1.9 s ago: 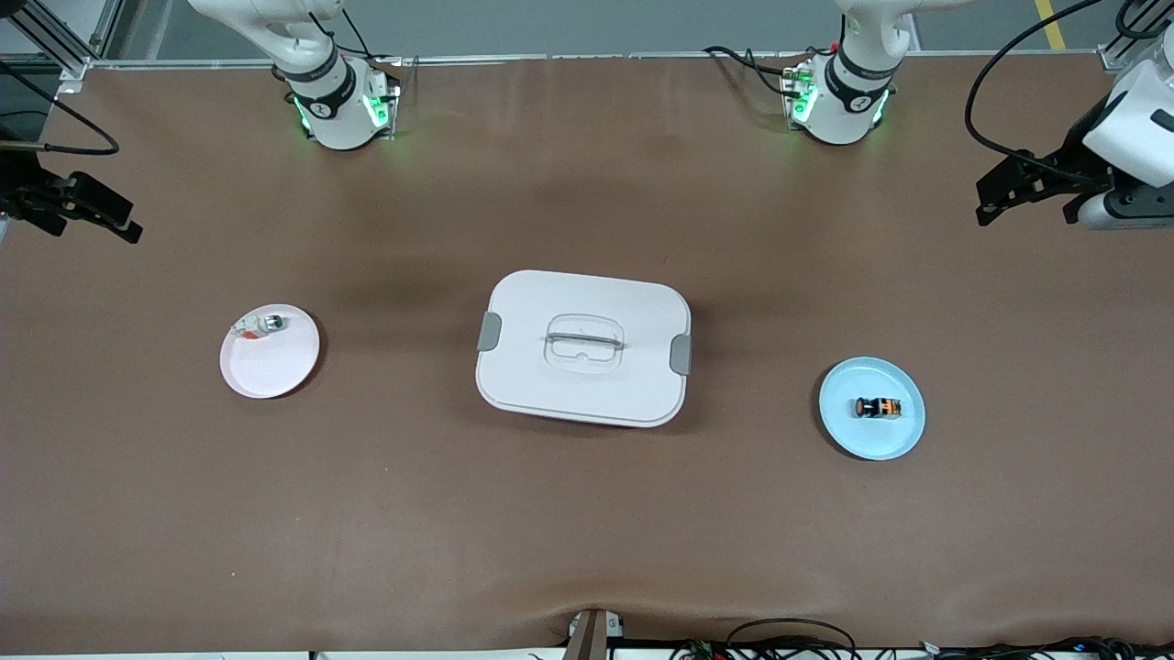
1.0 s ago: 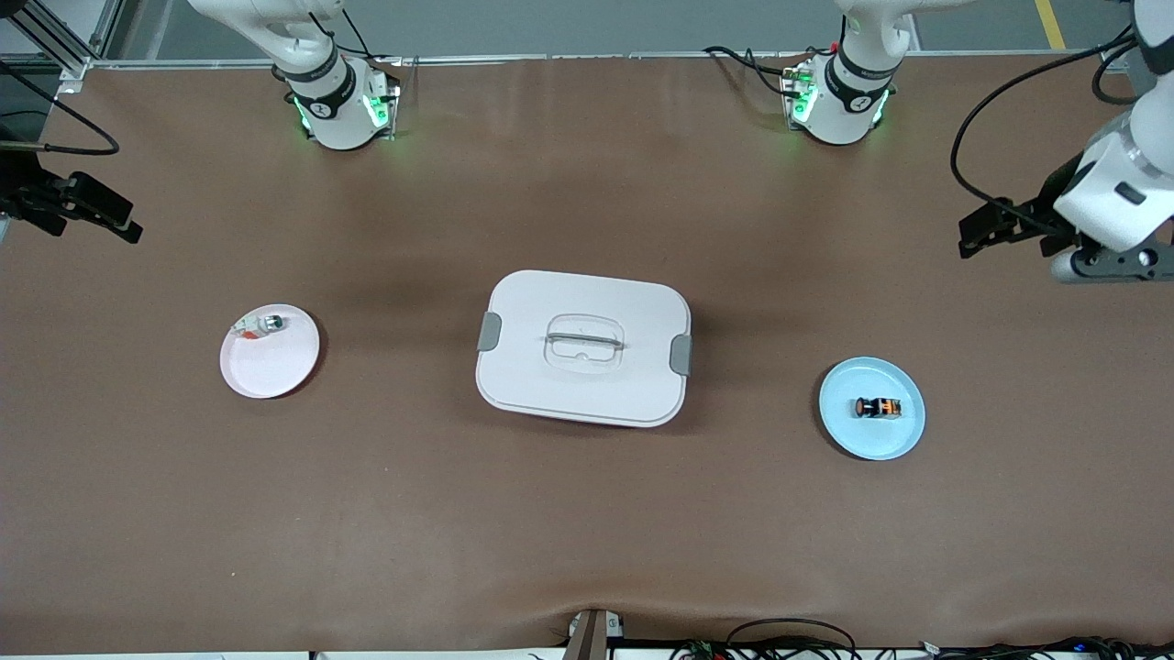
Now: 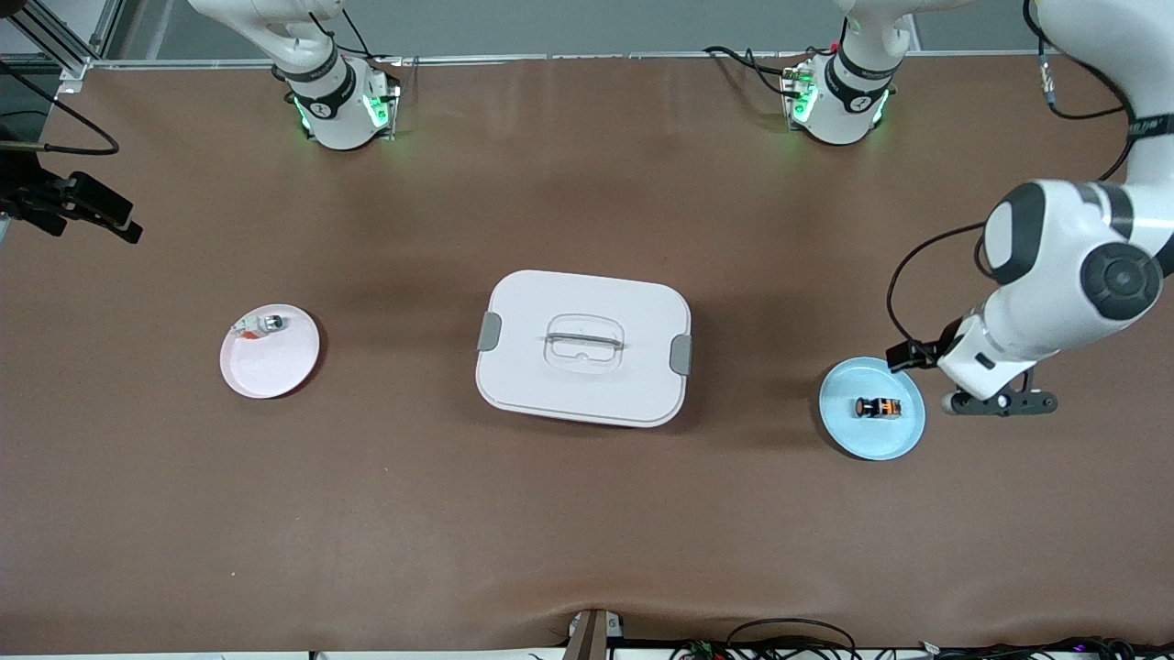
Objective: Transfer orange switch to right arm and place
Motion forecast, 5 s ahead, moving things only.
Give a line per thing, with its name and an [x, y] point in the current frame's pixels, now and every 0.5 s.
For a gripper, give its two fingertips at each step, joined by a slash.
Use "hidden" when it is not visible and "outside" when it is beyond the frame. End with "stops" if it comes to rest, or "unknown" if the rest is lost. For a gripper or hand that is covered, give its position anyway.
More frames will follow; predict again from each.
orange and black switch: [879, 407] [879, 407] [879, 407] [878, 406] [877, 405] [878, 399] [859, 381] [811, 354] hidden [558, 311] [506, 307]
robot's left gripper: [895, 368]/[953, 368] [874, 403]/[925, 402] [863, 411]/[912, 409] [856, 411]/[905, 411] [858, 407]/[894, 407] [864, 406]/[902, 407] [851, 382]/[892, 381] [781, 349]/[821, 337] [648, 319]/[682, 295] [530, 328]/[554, 295] [488, 341]/[500, 303]
robot's right gripper: [66, 230]/[136, 237] [67, 230]/[137, 237] [67, 231]/[138, 236] [68, 231]/[139, 235] [68, 232]/[140, 235] [69, 233]/[140, 236] [69, 233]/[141, 236] [63, 233]/[135, 236] [69, 244]/[139, 249] [99, 277]/[165, 282] [193, 306]/[240, 307]

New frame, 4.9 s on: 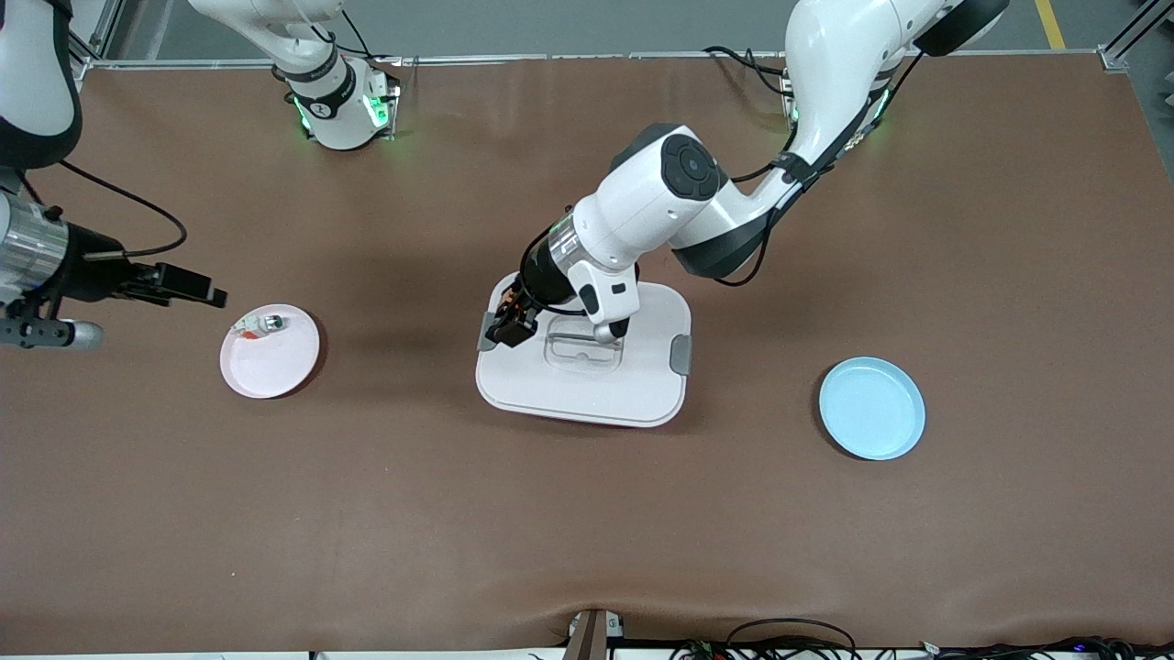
orange and black switch: [508, 308] [497, 300] [490, 295] stops
robot's left gripper: [490, 338]/[503, 301] [476, 333]/[486, 295] stops
robot's right gripper: [172, 300]/[223, 301] [297, 312]/[342, 304] [402, 320]/[437, 301] [430, 315]/[463, 294] [450, 306]/[483, 286] [457, 303]/[490, 281] [465, 302]/[498, 279] [466, 306]/[499, 283] [465, 309]/[498, 286] [473, 312]/[506, 290] [495, 306]/[510, 295]

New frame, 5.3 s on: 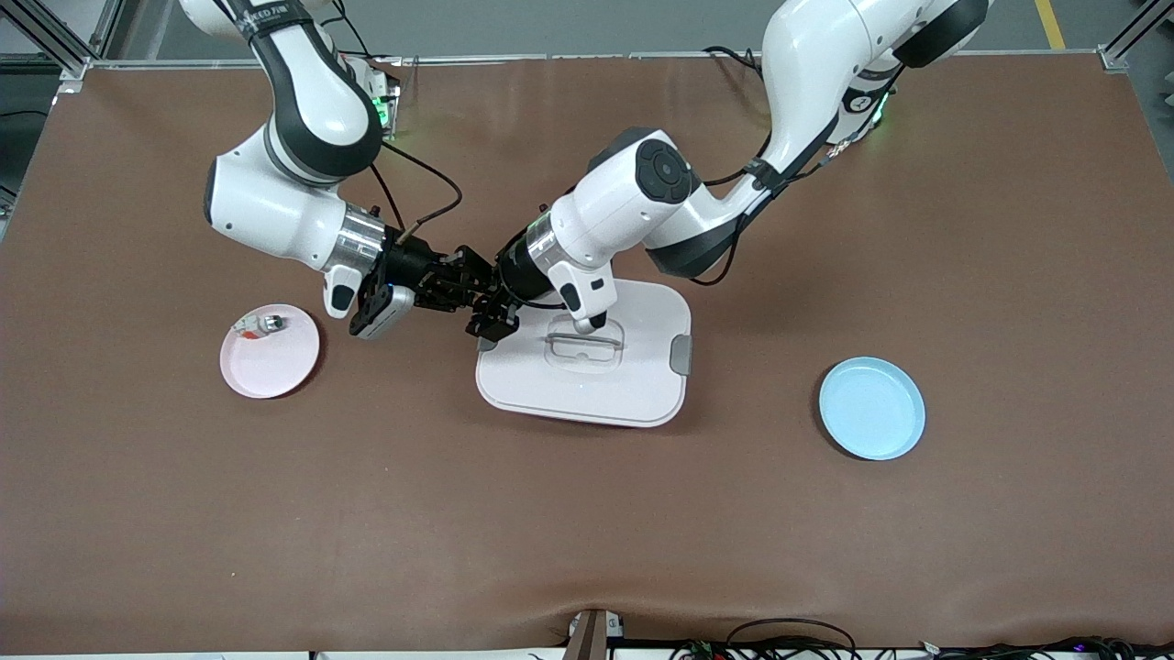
orange and black switch: [486, 295] [437, 318] [388, 340] [340, 359] [298, 354] [268, 351] [268, 353] stops
robot's left gripper: [470, 331]/[479, 292] [473, 339]/[487, 287] [558, 365]/[581, 314] [698, 386]/[737, 342] [840, 382]/[896, 348] [934, 344]/[1005, 319] [966, 309]/[1044, 293] [1001, 273]/[1081, 265] [999, 258]/[1080, 250] stops
robot's right gripper: [495, 306]/[510, 295] [482, 320]/[496, 307] [416, 341]/[433, 325] [327, 365]/[340, 344] [279, 364]/[286, 342] [244, 363]/[251, 342] stops

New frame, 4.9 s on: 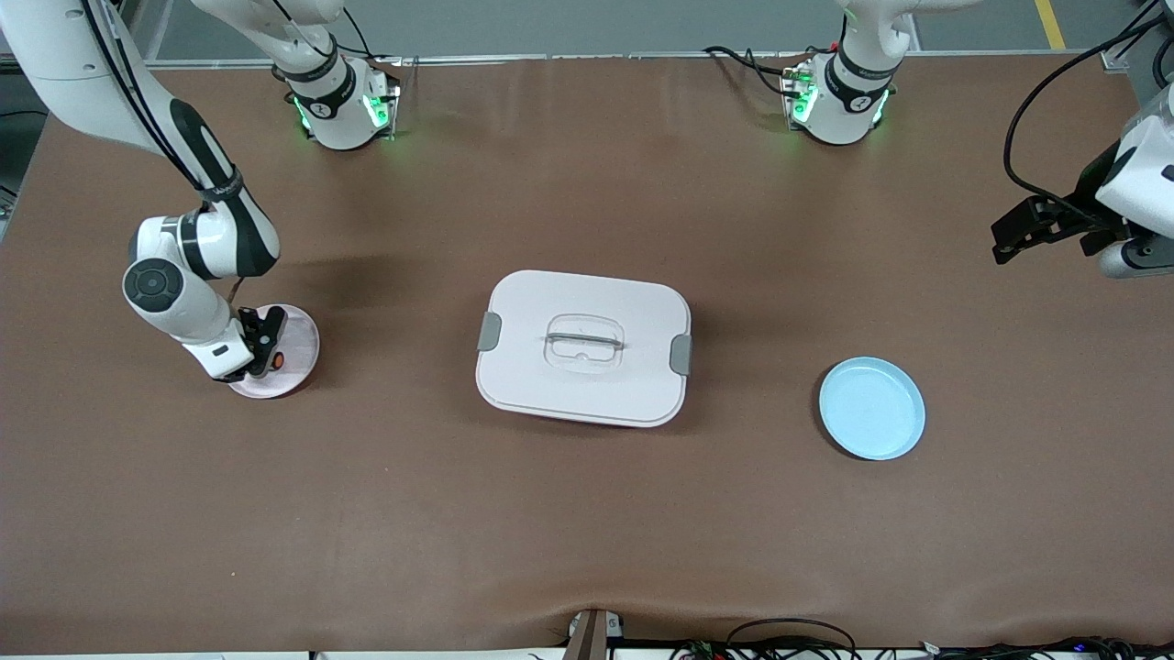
robot's left gripper: [999, 258]/[1080, 250] [997, 256]/[1078, 249] [998, 255]/[1079, 247] [998, 254]/[1079, 246] [997, 254]/[1078, 246] [989, 252]/[1070, 245] [980, 235]/[1061, 235] [983, 222]/[1064, 222] stops
robot's right gripper: [247, 369]/[254, 350] [248, 375]/[256, 350] [239, 388]/[255, 344] [223, 379]/[245, 333] [184, 350]/[225, 310] [156, 296]/[208, 263] [143, 261]/[205, 244] [130, 266]/[196, 252] [92, 263]/[165, 262] [69, 258]/[143, 260] [80, 253]/[149, 257]

